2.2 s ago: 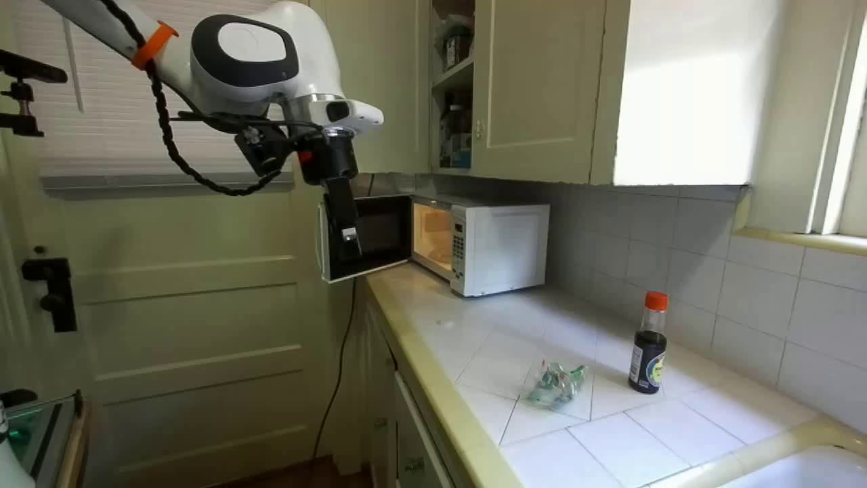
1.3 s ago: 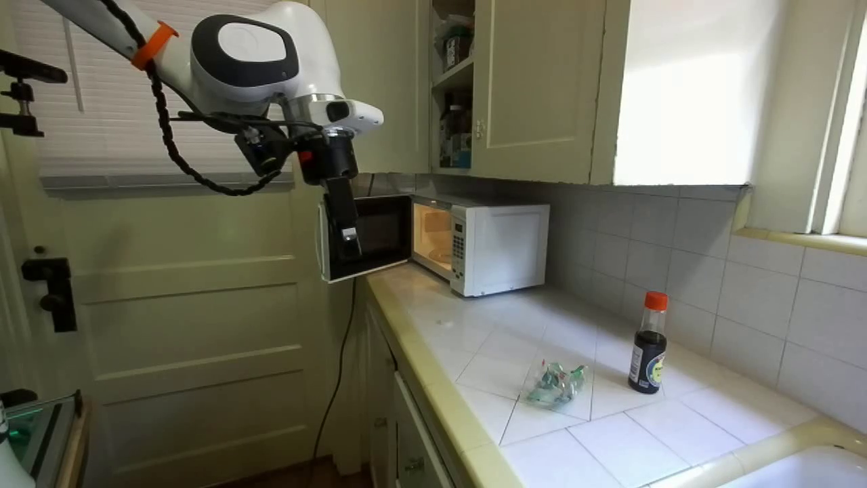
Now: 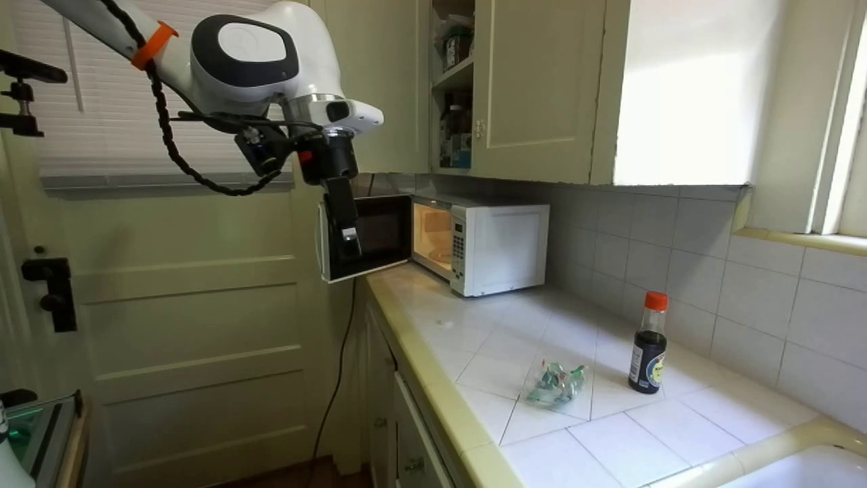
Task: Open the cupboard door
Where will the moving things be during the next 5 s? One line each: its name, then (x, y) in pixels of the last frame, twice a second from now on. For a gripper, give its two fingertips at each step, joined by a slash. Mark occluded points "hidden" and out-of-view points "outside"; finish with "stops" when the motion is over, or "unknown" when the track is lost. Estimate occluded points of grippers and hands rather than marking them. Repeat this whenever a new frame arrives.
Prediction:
gripper: (355, 257)/(348, 259) (355, 257)/(348, 259) (355, 257)/(348, 259) (355, 257)/(348, 259) (355, 257)/(348, 258) (373, 221)/(367, 225) (393, 133)/(378, 143) (394, 99)/(370, 110) (394, 99)/(370, 110) (403, 77)/(380, 91) outside

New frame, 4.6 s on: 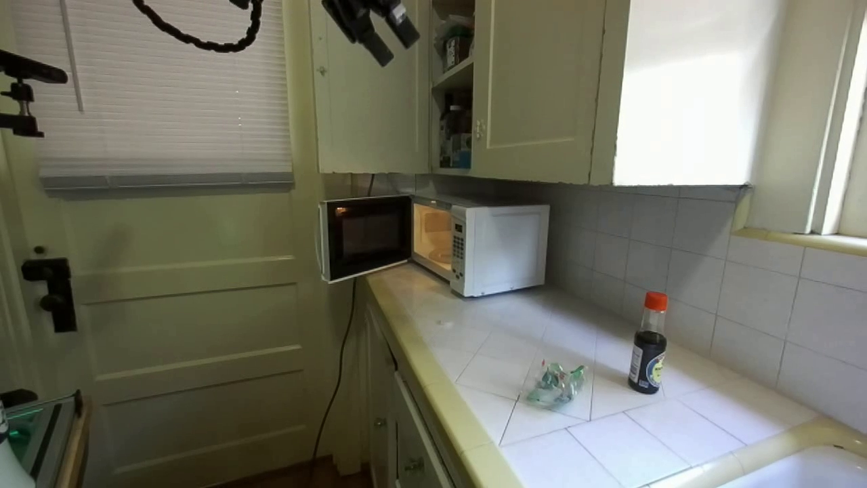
gripper: (412, 47)/(388, 66) outside outside outside outside outside outside outside outside outside outside

